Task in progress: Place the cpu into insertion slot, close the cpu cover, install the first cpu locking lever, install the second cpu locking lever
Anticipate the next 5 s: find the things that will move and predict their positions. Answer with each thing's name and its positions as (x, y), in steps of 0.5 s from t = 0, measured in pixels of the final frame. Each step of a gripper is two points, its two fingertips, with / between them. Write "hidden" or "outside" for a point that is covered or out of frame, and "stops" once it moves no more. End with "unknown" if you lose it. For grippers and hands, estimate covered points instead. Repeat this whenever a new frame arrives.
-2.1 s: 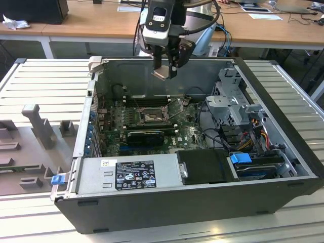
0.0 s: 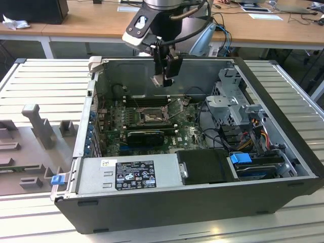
square silver cpu: (163, 80) (163, 84) (162, 87) (160, 91) (160, 93) (158, 96) (157, 99) (156, 102) (155, 104) (155, 107) (154, 109)
gripper: (166, 86)/(160, 76) (165, 90)/(161, 80) (164, 93)/(162, 82) (162, 97)/(160, 86) (161, 100)/(158, 89) (160, 102)/(157, 92) (158, 105)/(156, 95) (157, 108)/(155, 98) (157, 111)/(155, 101) (156, 114)/(154, 103) (154, 115)/(152, 105)

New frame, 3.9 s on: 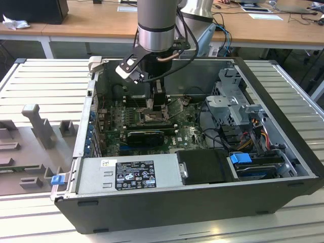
square silver cpu: (155, 104) (155, 107) (154, 109) (153, 110) (153, 111) stops
gripper: (157, 111)/(155, 100) (156, 114)/(154, 103) (154, 115)/(152, 105) (154, 117)/(152, 107) (153, 119)/(152, 109) stops

